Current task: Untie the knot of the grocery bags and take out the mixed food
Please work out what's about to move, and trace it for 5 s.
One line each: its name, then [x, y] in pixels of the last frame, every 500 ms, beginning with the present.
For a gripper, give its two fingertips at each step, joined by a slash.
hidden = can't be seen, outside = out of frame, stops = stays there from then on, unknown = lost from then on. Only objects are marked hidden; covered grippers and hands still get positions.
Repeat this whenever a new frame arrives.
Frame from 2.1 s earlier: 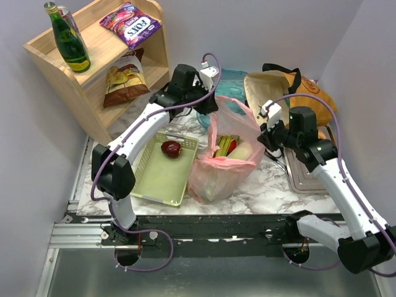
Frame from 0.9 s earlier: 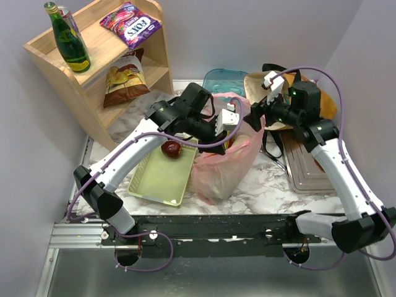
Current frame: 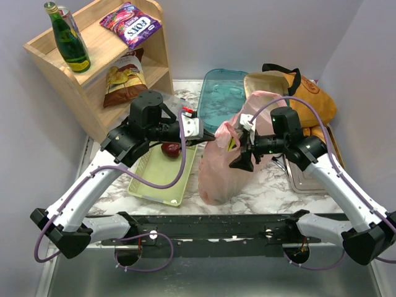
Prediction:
pink plastic grocery bag: [236, 152] [235, 158] [234, 158] [233, 160] [232, 164] [233, 164] [239, 166] [240, 165] [241, 161] [236, 166] [230, 168]
napa cabbage: hidden hidden hidden hidden hidden hidden hidden hidden [249, 166] [244, 175] [236, 179]
celery bunch: [230, 150] [228, 151] [227, 151] [227, 150] hidden [226, 155] hidden [230, 163] hidden [241, 156] [232, 158]
robot's left gripper: [216, 138]/[216, 138] [189, 184]/[189, 184] [187, 122]/[188, 153] [225, 122]/[227, 144] [184, 145]/[187, 152] [192, 121]/[199, 139] [217, 155]/[214, 174] [206, 178]/[206, 178] [199, 142]/[199, 143] [197, 105]/[197, 106] [180, 170]/[179, 171]
robot's right gripper: [229, 164]/[232, 149] [240, 140]/[240, 140] [243, 143]/[244, 143] [246, 142]/[246, 142] [251, 142]/[251, 142] [248, 167]/[255, 143] [244, 133]/[257, 109] [246, 141]/[247, 138] [269, 128]/[269, 128] [260, 145]/[260, 145] [259, 140]/[259, 140]

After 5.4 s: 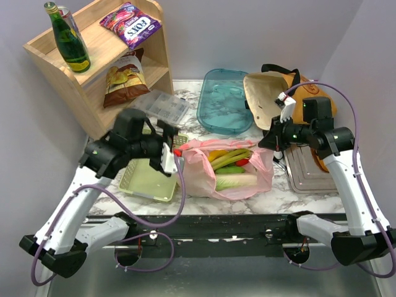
pink plastic grocery bag: [225, 169] [223, 169] [223, 175] [224, 176] [225, 177] [222, 170] [222, 167] [223, 167] [224, 170] [225, 170] [225, 165]
napa cabbage: [231, 181] [230, 181] [228, 184] [227, 186] [226, 184] [221, 171] [235, 143] [245, 97] [227, 90] [222, 105] [222, 108]
robot's left gripper: [181, 131]/[177, 158] [235, 149]/[233, 159] [203, 183]/[200, 196] [221, 169]/[220, 184] [228, 180]/[227, 189] [215, 167]/[216, 175] [224, 160]/[224, 170] [238, 52]/[245, 61] [223, 91]/[230, 94] [216, 90]/[227, 93] [212, 68]/[230, 80]
robot's right gripper: [259, 144]/[259, 144] [262, 140]/[263, 140] [267, 146]/[268, 146] [263, 158]/[264, 158] [267, 159]/[267, 158] [271, 156]/[271, 156] [270, 152]/[270, 152] [270, 152]/[270, 152] [275, 155]/[276, 154] [277, 155]/[277, 155] [271, 149]/[272, 149]

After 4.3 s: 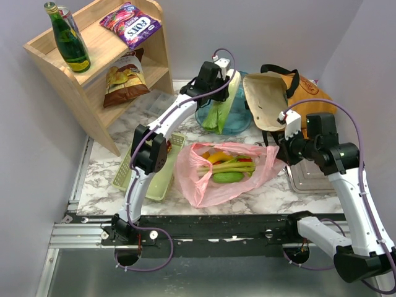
celery bunch: [226, 167] [225, 167] [224, 167] [224, 168] [224, 171] [225, 168] [238, 153] [252, 113] [253, 84] [241, 81] [233, 96]
green cucumber: [228, 177] [228, 177] [228, 177] [229, 178] [230, 180] [228, 179] hidden [224, 184] [225, 186] stops
orange carrot with green top: [217, 164] [216, 164] [215, 163] hidden hidden [212, 173] hidden [213, 184] [217, 184] [219, 184] [221, 183]
yellow banana: [219, 158] [219, 157] [219, 157] [222, 158] hidden hidden [214, 173] [220, 174] [222, 174] [225, 174] [227, 173]
round bright red fruit: [244, 163] [244, 162] [244, 161] [244, 162] hidden hidden [236, 174] [239, 174] [241, 174] [244, 175] [246, 175]
robot's left gripper: [219, 92]/[226, 94] [213, 74]/[232, 81] [225, 116]/[227, 138] [222, 169]/[220, 184] [216, 167]/[216, 175] [217, 166]/[217, 167] [217, 156]/[217, 158] [240, 122]/[241, 125] [252, 47]/[254, 48] [236, 93]/[238, 93] [233, 95]/[235, 94]
robot's right gripper: [277, 155]/[277, 155] [274, 152]/[274, 152] [269, 150]/[270, 150] [271, 162]/[271, 162] [272, 165]/[272, 165] [272, 160]/[272, 160] [272, 159]/[272, 158] [272, 152]/[272, 152] [274, 151]/[275, 151] [279, 156]/[279, 155] [280, 154]/[280, 154]

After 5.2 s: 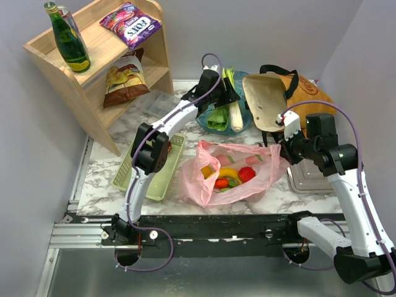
pink plastic grocery bag: [230, 173] [229, 169] [233, 168] [240, 174] [237, 180] [235, 183] [235, 183] [235, 183] [236, 181] [235, 179] [235, 177]
celery bunch: [233, 101] [241, 104] stops
green cucumber: [227, 187] [227, 187] hidden [246, 176] [243, 177] [242, 178] hidden hidden hidden hidden [238, 136]
orange carrot with green top: [221, 183] [221, 182] [223, 175] [227, 168] [226, 168] hidden hidden hidden hidden hidden hidden
yellow banana: [227, 173] [226, 173] [226, 167] [224, 162] [218, 165] hidden hidden hidden hidden hidden hidden
round bright red fruit: [246, 174] [247, 174] [247, 168] [246, 163] [246, 165] hidden hidden hidden hidden hidden hidden
robot's left gripper: [229, 101]/[239, 97] [223, 77]/[241, 78] [219, 121]/[221, 151] [219, 180]/[216, 190] [196, 171]/[190, 185] [243, 175]/[241, 180] [248, 176]/[244, 186] [245, 177]/[238, 189] [242, 170]/[235, 184] [233, 172]/[229, 182] [243, 122]/[243, 134]
robot's right gripper: [281, 153]/[281, 153] [278, 148]/[278, 148] [275, 131]/[275, 131] [270, 161]/[270, 161] [268, 165]/[268, 164] [264, 167]/[264, 167] [267, 167]/[267, 167] [267, 166]/[268, 165] [268, 165]/[268, 165] [269, 163]/[269, 163] [268, 162]/[269, 162]

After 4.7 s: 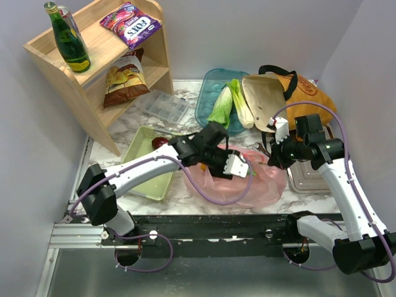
green cucumber: [241, 170] [235, 114] [224, 73] [212, 98] [210, 103] stops
orange carrot with green top: hidden hidden [225, 166] [225, 166] [225, 166] hidden hidden hidden [240, 162] [236, 102] [219, 82]
robot's left gripper: [233, 166]/[229, 176] [241, 99]/[242, 108] [216, 78]/[224, 82] [201, 78]/[217, 89] [229, 107]/[230, 121] [228, 175]/[227, 181] [224, 163]/[223, 173] [224, 166]/[224, 173] [238, 160]/[238, 168] [243, 87]/[247, 95] [209, 86]/[214, 90]

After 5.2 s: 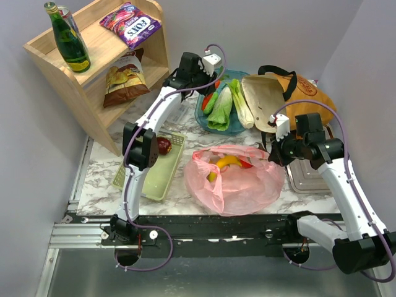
pink plastic grocery bag: [235, 179] [234, 178] [233, 178] [234, 178] [234, 178] [234, 177] [235, 177] [235, 178] [236, 178] [238, 171] [237, 168]
orange carrot with green top: [210, 95] [207, 102] stops
yellow banana: [225, 163] [225, 163] [225, 163] [225, 164] [224, 165] [223, 166] [223, 165] [223, 166] [224, 164] [229, 160] [231, 158]
round bright red fruit: [246, 163] [246, 163] [246, 162] [246, 161] [246, 160] [247, 158] [248, 158] [247, 158] [249, 155] hidden hidden
robot's left gripper: [209, 85]/[214, 89] [206, 82]/[217, 92] [232, 148]/[228, 165] [244, 165]/[234, 178] [257, 155]/[245, 167] [256, 157]/[244, 168] [246, 164]/[246, 165] [248, 162]/[238, 174] [255, 154]/[241, 169] [254, 149]/[241, 162] [228, 169]/[225, 172]

